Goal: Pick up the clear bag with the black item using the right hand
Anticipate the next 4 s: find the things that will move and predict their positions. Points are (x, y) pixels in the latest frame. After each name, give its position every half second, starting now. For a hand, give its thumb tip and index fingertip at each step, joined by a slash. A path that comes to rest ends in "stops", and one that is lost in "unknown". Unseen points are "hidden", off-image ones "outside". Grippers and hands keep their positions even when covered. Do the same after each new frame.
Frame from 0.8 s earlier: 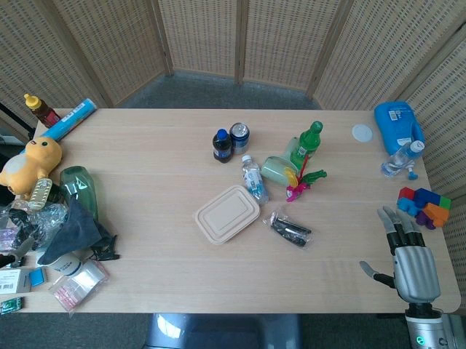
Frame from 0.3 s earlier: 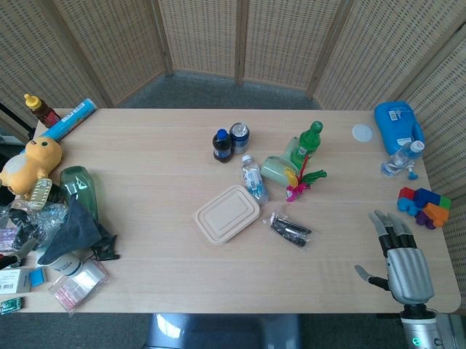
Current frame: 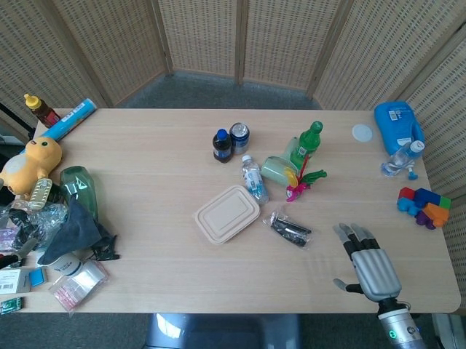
clear bag with black item: (289, 229) (289, 229) (289, 229) (289, 229) (289, 229) (289, 232) (291, 237) (298, 230) (314, 206)
left robot hand: (36, 239)/(1, 180) (37, 240)/(4, 180) (38, 240)/(6, 181) (39, 240)/(9, 182) (40, 241)/(10, 182) (41, 242)/(11, 183) (42, 242)/(12, 183) (42, 243)/(13, 183) (48, 245)/(20, 185)
right robot hand: (334, 280)/(334, 227) (296, 275)/(289, 224) (289, 260)/(285, 214) (287, 255)/(285, 211) (289, 252)/(290, 209) (293, 247)/(294, 216) (296, 246)/(296, 230) (301, 243)/(304, 222) (315, 221)/(325, 197)

